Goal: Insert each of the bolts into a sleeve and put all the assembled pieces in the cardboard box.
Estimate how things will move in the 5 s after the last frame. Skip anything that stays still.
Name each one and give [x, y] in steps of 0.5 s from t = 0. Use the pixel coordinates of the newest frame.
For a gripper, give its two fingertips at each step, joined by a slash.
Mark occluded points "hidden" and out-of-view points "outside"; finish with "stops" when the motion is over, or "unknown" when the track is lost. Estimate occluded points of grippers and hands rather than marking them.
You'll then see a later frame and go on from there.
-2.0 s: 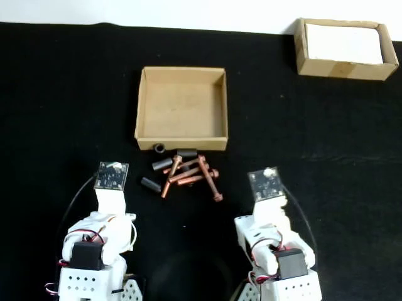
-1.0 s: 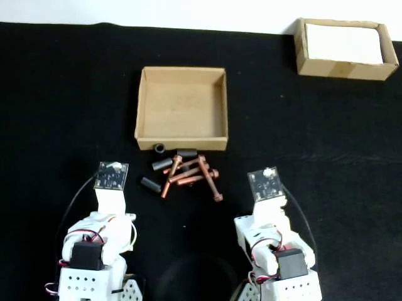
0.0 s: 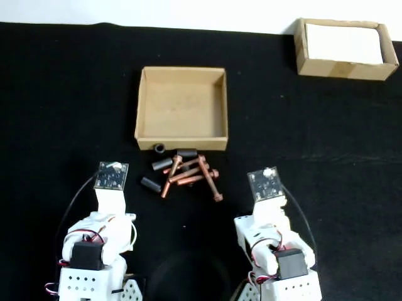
copper bolt: [189, 173] [189, 173] [189, 173] [189, 173] [189, 173] [189, 173] [189, 173] hidden hidden hidden [180, 174]
left gripper: [115, 219]/[120, 219] [115, 219]/[120, 219] [115, 219]/[120, 219] [115, 219]/[120, 219] [118, 220]/[123, 220] [115, 217]/[120, 218] [101, 209]/[106, 210] [91, 206]/[98, 206] [84, 204]/[91, 203] stops
right gripper: [249, 221]/[255, 220] [245, 221]/[251, 220] [238, 199]/[245, 198] [246, 204]/[254, 202] [249, 211]/[259, 208] [247, 209]/[260, 206] [232, 204]/[244, 199] [192, 194]/[204, 185] [159, 187]/[170, 175] [152, 188]/[161, 178] [150, 183]/[156, 174]

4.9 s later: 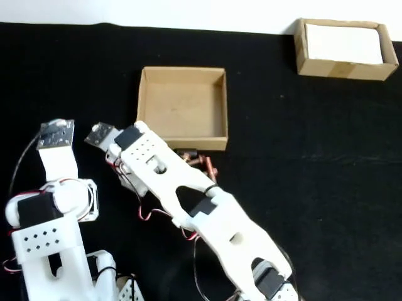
copper bolt: [213, 179] hidden hidden hidden [213, 179] hidden [213, 179] hidden hidden [205, 179] [209, 179]
left gripper: [85, 206]/[92, 205] [90, 205]/[99, 205] [95, 205]/[106, 205] [145, 176]/[159, 181] [185, 166]/[202, 173] [199, 179]/[218, 182] [201, 182]/[219, 181] [203, 184]/[219, 182] [205, 184]/[216, 182] [201, 179]/[210, 179] [204, 177]/[213, 178]
right gripper: [147, 189]/[153, 180] [161, 159]/[168, 152] [175, 129]/[183, 124] [278, 148]/[287, 147] [355, 173]/[364, 178] [376, 197]/[384, 203] [371, 200]/[380, 206] stops

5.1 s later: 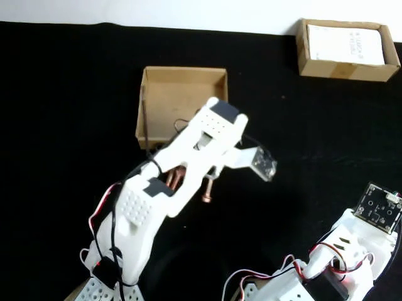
black sleeve: hidden hidden hidden hidden hidden hidden hidden hidden hidden [271, 168] [258, 157]
copper bolt: [210, 179] [227, 183] [258, 182] [252, 184] [259, 181] [264, 179] hidden hidden hidden [212, 108] hidden
left gripper: [205, 176]/[214, 178] [224, 183]/[232, 182] [253, 182]/[262, 181] [245, 184]/[261, 179] [253, 183]/[265, 178] [260, 179]/[268, 175] [258, 170]/[266, 167] [252, 158]/[260, 156] [231, 135]/[240, 134] [211, 111]/[219, 112] [194, 101]/[202, 104]
right gripper: [371, 201]/[379, 206] [371, 201]/[379, 206] [371, 201]/[379, 206] [370, 201]/[379, 207] [369, 202]/[377, 208] [367, 203]/[376, 209] [367, 203]/[376, 209] [359, 200]/[368, 206] [316, 186]/[326, 190] [272, 172]/[284, 174] [251, 159]/[263, 159]

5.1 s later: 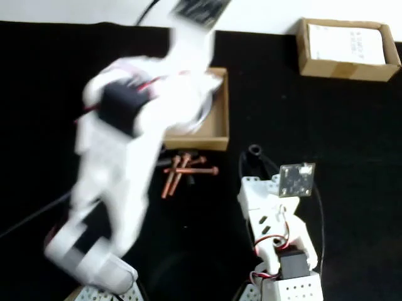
black sleeve: [254, 154] [246, 156] [246, 156] [246, 156] [246, 156] hidden hidden [263, 139] [252, 85] hidden hidden
copper bolt: hidden [205, 119] [241, 122] [247, 117] [254, 125] [251, 133] [258, 135] [264, 136] [253, 82] hidden hidden
left gripper: [190, 100]/[199, 103] [201, 115]/[211, 119] [237, 117]/[247, 121] [244, 111]/[254, 115] [252, 119]/[262, 124] [249, 128]/[259, 132] [194, 137]/[209, 141] [139, 145]/[158, 150] [90, 164]/[107, 166] [92, 181]/[102, 176] [94, 186]/[104, 180]
right gripper: [247, 156]/[260, 156] [239, 159]/[252, 157] [239, 159]/[252, 157] [239, 159]/[252, 157] [239, 159]/[252, 157] [239, 159]/[252, 157] [247, 149]/[260, 148] [256, 139]/[268, 139] [246, 86]/[259, 85] [208, 97]/[218, 93] [193, 118]/[202, 111]

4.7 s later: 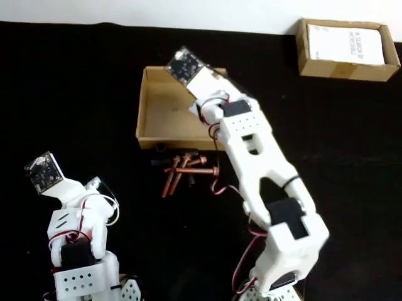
black sleeve: [190, 176] [191, 177] [191, 178] hidden hidden hidden hidden hidden hidden [331, 162] hidden
copper bolt: [194, 171] [195, 171] [196, 172] hidden hidden hidden hidden hidden hidden [202, 172] [202, 172]
left gripper: [94, 186]/[104, 180] [94, 186]/[104, 180] [94, 186]/[104, 180] [94, 186]/[104, 180] [94, 186]/[104, 180] [94, 186]/[104, 180] [94, 186]/[104, 180] [95, 185]/[105, 180] [98, 179]/[109, 176] [103, 172]/[115, 173] [143, 162]/[157, 165]
right gripper: [200, 106]/[209, 102] [188, 125]/[198, 117] [188, 136]/[200, 128] [189, 153]/[202, 145] [187, 172]/[202, 166] [185, 180]/[199, 176] [187, 180]/[198, 176] [196, 174]/[205, 171] [228, 161]/[240, 158] [322, 163]/[336, 168] [372, 187]/[381, 195]

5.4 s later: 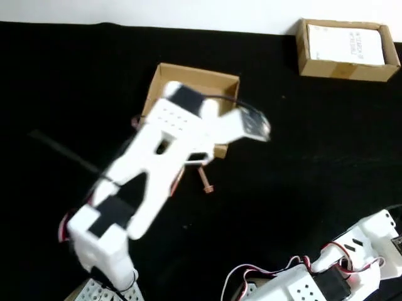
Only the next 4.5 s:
black sleeve: hidden hidden hidden hidden hidden [396, 199] [343, 183] [282, 161] [264, 161] [254, 162]
copper bolt: [202, 172] [202, 172] [202, 172] [202, 172] [211, 166] [219, 159] hidden hidden [253, 115] [219, 99]
left gripper: [182, 152]/[198, 157] [195, 167]/[212, 167] [195, 170]/[209, 168] [195, 172]/[207, 169] [205, 166]/[215, 163] [214, 160]/[223, 157] [234, 147]/[242, 145] [244, 130]/[253, 131] [250, 113]/[258, 116] [215, 97]/[225, 100]
right gripper: [398, 206]/[401, 216] [397, 212]/[401, 222] [394, 207]/[401, 217] [392, 201]/[401, 211] [390, 199]/[399, 209] [387, 197]/[397, 206] [336, 182]/[347, 189] [275, 162]/[287, 165] [257, 162]/[269, 163] [247, 164]/[259, 164]

